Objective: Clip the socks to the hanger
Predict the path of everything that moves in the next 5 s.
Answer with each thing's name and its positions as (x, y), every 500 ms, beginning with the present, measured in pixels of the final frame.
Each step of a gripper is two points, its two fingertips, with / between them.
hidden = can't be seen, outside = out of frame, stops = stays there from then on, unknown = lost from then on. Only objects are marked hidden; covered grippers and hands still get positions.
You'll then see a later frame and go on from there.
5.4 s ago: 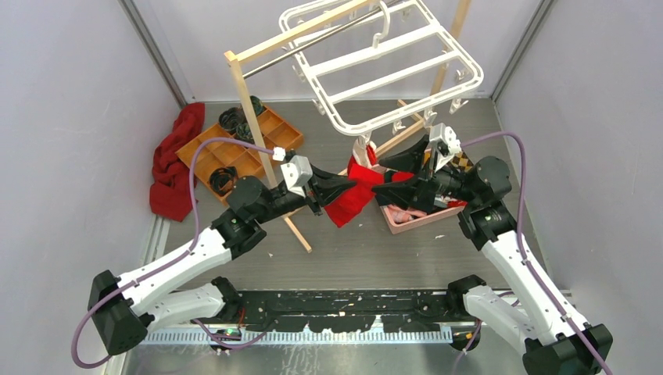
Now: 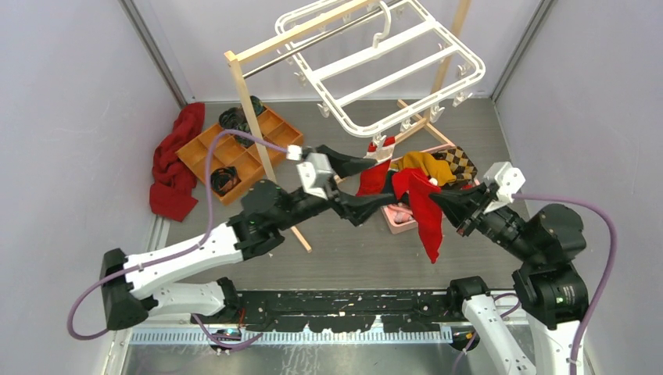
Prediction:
red sock: (375, 170) (370, 169) (365, 169) (360, 169) (354, 168) (349, 168) (344, 167) (339, 167) (334, 166) (329, 166) (325, 165)
robot's left gripper: (378, 163)/(393, 194) (405, 163)/(427, 196) (391, 134)/(418, 161) (396, 126)/(416, 146) (390, 121)/(412, 141) (389, 122)/(409, 139) (381, 119)/(404, 136) (379, 123)/(403, 141) (374, 122)/(400, 141) (367, 118)/(395, 139) (361, 125)/(386, 146)

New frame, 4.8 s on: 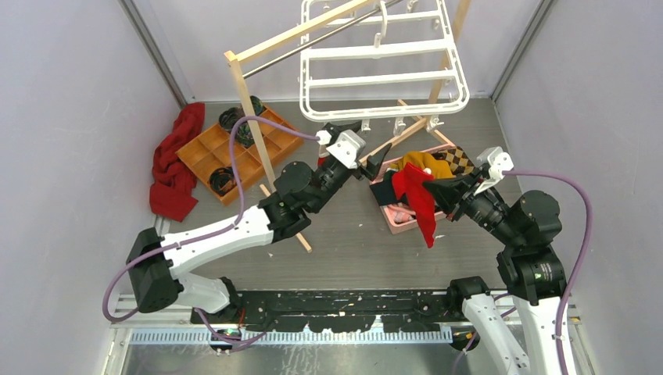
robot's left gripper: (366, 122)/(391, 143) (350, 136)/(374, 159) (350, 138)/(370, 162) (360, 136)/(377, 157) (367, 129)/(384, 149) (371, 121)/(386, 138) (374, 119)/(389, 136) (378, 120)/(390, 136) (380, 120)/(391, 136) (381, 125)/(392, 142) (378, 117)/(390, 134)
robot's right gripper: (424, 180)/(425, 179) (420, 182)/(420, 181) (414, 178)/(414, 178) (413, 176)/(413, 175) stops

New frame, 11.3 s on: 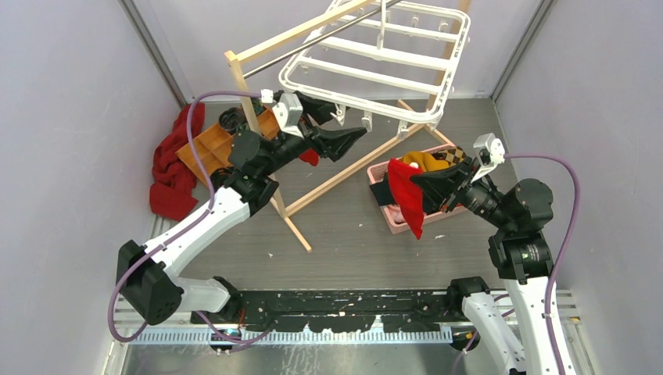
red sock: (307, 148) (311, 149) (316, 151) (320, 152) (325, 153) (330, 155) (334, 156) (339, 157) (343, 158) (348, 160) (353, 161)
robot's left gripper: (351, 104)/(365, 127) (346, 102)/(360, 126) (344, 101)/(359, 126) (343, 101)/(359, 127) (341, 117)/(360, 142) (343, 136)/(361, 163) (342, 169)/(353, 201) (367, 177)/(374, 209) (379, 196)/(379, 198) (384, 193)/(384, 195) (405, 197)/(405, 199)
robot's right gripper: (412, 174)/(413, 173) (413, 173)/(413, 173) (409, 166)/(410, 165) (412, 146)/(412, 146) (412, 151)/(413, 151) (409, 165)/(409, 165) (402, 189)/(402, 188) (397, 199)/(397, 199) (391, 190)/(391, 189) (417, 159)/(425, 144) (427, 143)/(436, 118)

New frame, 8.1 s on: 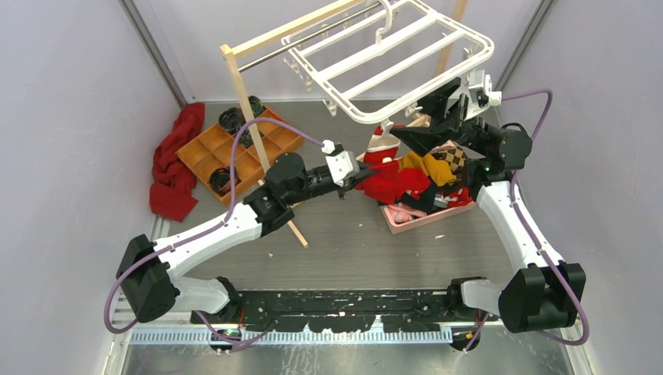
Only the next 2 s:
robot's left gripper: (377, 167)/(378, 169) (377, 165)/(377, 167) (371, 157)/(371, 158) (367, 151)/(368, 153) (365, 150)/(366, 152)

